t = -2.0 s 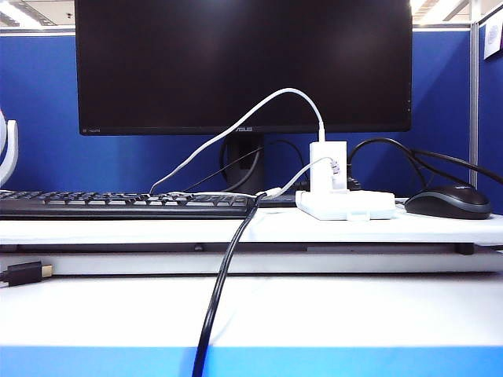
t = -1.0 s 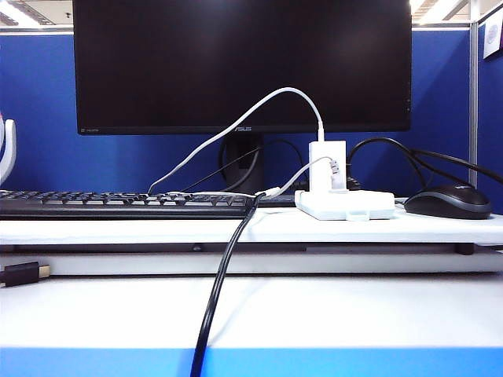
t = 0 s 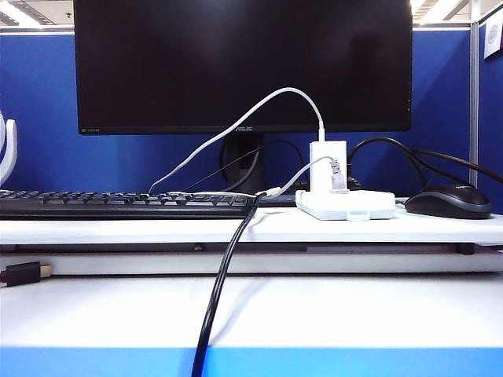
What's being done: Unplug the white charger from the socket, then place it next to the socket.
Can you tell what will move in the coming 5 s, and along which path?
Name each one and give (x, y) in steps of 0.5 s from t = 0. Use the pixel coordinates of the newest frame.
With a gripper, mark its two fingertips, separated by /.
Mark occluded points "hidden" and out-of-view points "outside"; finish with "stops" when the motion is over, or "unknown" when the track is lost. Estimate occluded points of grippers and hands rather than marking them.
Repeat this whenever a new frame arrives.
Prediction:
white charger: (328, 167) (328, 167) (328, 167) (328, 167) (328, 167) (328, 167) (328, 167) (324, 167) (318, 166) stops
white power strip: (346, 204) (346, 204) (346, 204) (346, 204) (346, 204) (346, 204) (346, 204) (344, 205) (338, 205) stops
robot's left gripper: outside (201, 3)/(201, 3) (294, 86)/(294, 86) (313, 92)/(313, 92) (312, 100)/(312, 100) (310, 107)/(310, 107) (310, 109)/(310, 109) (310, 109)/(310, 109) (309, 114)/(309, 114) (305, 144)/(305, 144) (306, 155)/(306, 155)
robot's right gripper: outside outside (364, 36)/(364, 36) (345, 111)/(345, 111) (361, 130)/(361, 130) (344, 132)/(358, 128) (330, 143)/(341, 140) (323, 152)/(334, 150) (302, 149)/(310, 149) (304, 152)/(312, 151) (309, 164)/(319, 161)

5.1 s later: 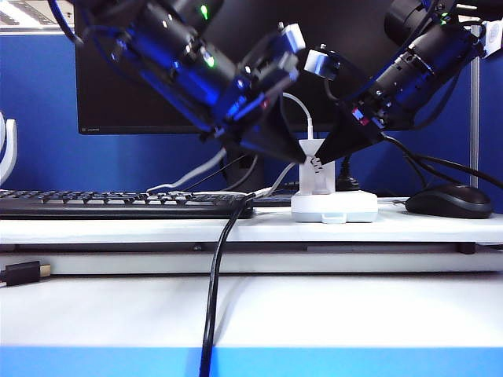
robot's left gripper: (308, 161)/(308, 161) (314, 183)/(314, 183) (309, 180)/(309, 180) (305, 182)/(305, 182) (315, 192)/(315, 192) (319, 188)/(319, 188) (319, 186)/(319, 186) (318, 178)/(318, 178) (318, 182)/(318, 182) (319, 189)/(319, 189) (319, 189)/(319, 189)

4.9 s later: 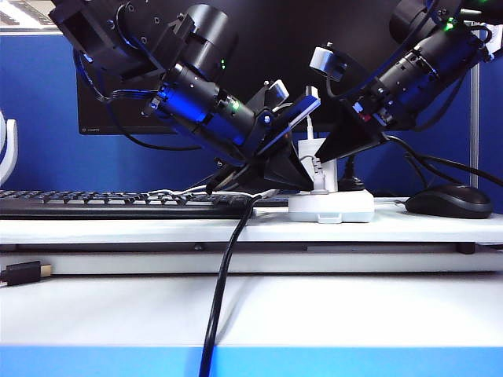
white charger: (317, 165) (317, 164) (317, 163) (317, 161) (317, 158) (317, 156) (316, 156) (315, 156) (314, 154) (313, 150) (295, 85)
white power strip: (331, 205) (329, 204) (329, 203) (329, 202) (330, 198) (331, 196) (332, 196) (332, 196) (331, 193) (331, 191) (338, 204)
robot's right gripper: (307, 156)/(314, 157) (306, 152)/(314, 154) (304, 150)/(312, 152) (303, 147)/(311, 149) (304, 146)/(312, 147) (304, 143)/(312, 143) (303, 141)/(310, 142) (301, 141)/(308, 140) (299, 136)/(307, 136) (300, 135)/(307, 135) (285, 68)/(293, 68)

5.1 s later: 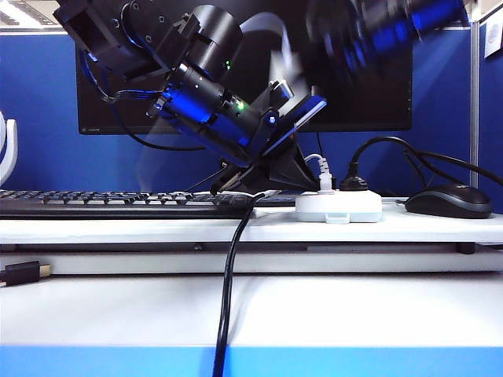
white charger: (292, 77) (305, 89) (309, 83) (298, 97) (295, 137) (290, 157) (291, 168) (294, 178) (296, 188) (296, 198) (296, 200)
white power strip: (339, 206) (345, 206) (351, 207) stops
robot's left gripper: (325, 192)/(325, 192) (337, 185)/(337, 185) (302, 94)/(302, 94) (251, 56)/(251, 56) (240, 4)/(240, 4) (240, 3)/(240, 3) (240, 3)/(240, 3) (240, 4)/(240, 4) (240, 4)/(240, 4) outside outside
robot's right gripper: (288, 83)/(296, 83) (302, 79)/(314, 81) (304, 75)/(317, 81) (294, 84)/(306, 92) (289, 128)/(302, 138) (283, 150)/(295, 160) (288, 163)/(302, 172) (290, 169)/(304, 178) (284, 140)/(303, 151) (296, 107)/(297, 108) outside

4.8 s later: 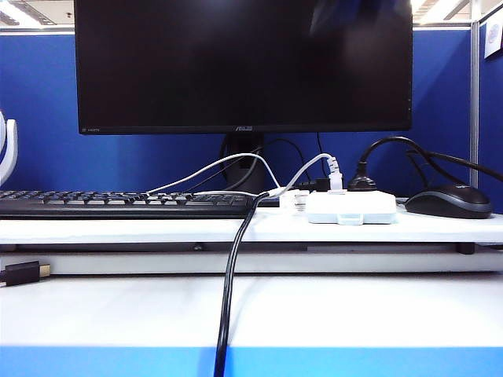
robot's left gripper: outside outside outside (30, 67)/(30, 67) (41, 128)/(41, 128) (51, 134)/(51, 134) (24, 152)/(24, 152) outside outside outside outside
robot's right gripper: (315, 15)/(315, 15) outside outside outside outside outside stops

